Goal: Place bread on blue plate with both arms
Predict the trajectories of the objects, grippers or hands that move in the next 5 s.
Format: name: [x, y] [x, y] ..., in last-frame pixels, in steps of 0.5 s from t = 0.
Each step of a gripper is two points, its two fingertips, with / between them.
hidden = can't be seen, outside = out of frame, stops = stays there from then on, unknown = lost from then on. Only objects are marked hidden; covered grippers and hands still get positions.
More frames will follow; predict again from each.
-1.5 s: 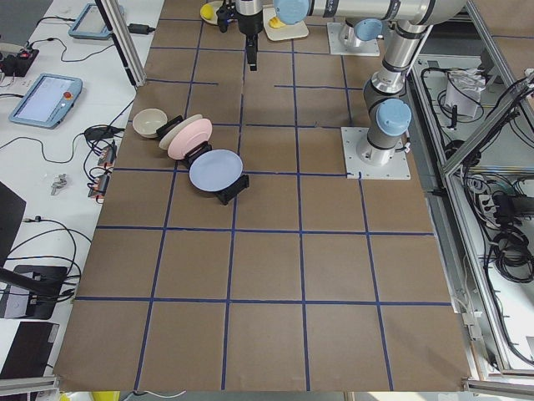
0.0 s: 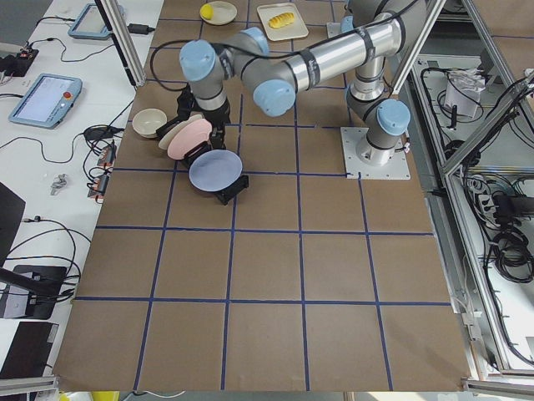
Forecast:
blue plate: [216, 170] [216, 170] [216, 170] [216, 170] [216, 170] hidden hidden [248, 78] [250, 70] [251, 67] [250, 74]
yellow ridged bread: [282, 20] [282, 20] [282, 20] [282, 20] [282, 20] [280, 10] [278, 0] hidden hidden hidden hidden
left gripper: [222, 154]/[219, 147] [209, 176]/[206, 170] [201, 190]/[198, 184] [201, 188]/[199, 183] [202, 186]/[201, 182] [206, 180]/[204, 177] [215, 151]/[214, 147] [230, 98]/[229, 94] [234, 77]/[234, 74] [235, 73]/[235, 69] [234, 79]/[234, 75]

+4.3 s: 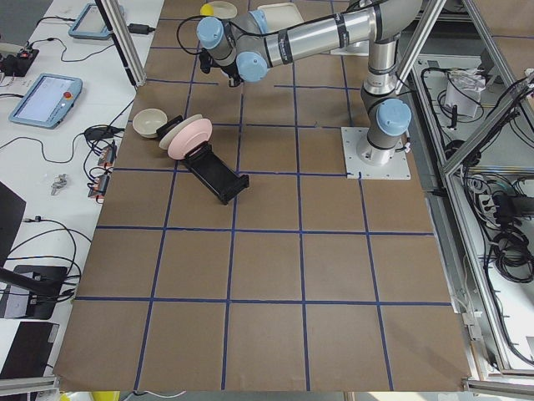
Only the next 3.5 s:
blue plate: [252, 64] [250, 71] [249, 78] stops
yellow ridged bread: hidden hidden [274, 8] hidden hidden hidden [243, 80] [243, 80]
left gripper: [235, 70]/[235, 67] [234, 76]/[234, 73] [233, 82]/[233, 79] [238, 89]/[238, 85] [246, 90]/[245, 85] [251, 83]/[250, 77] [256, 75]/[255, 70] [256, 74]/[255, 69]
right gripper: outside outside [267, 11]/[266, 6] outside outside outside [233, 74]/[231, 67] [228, 44]/[226, 38]

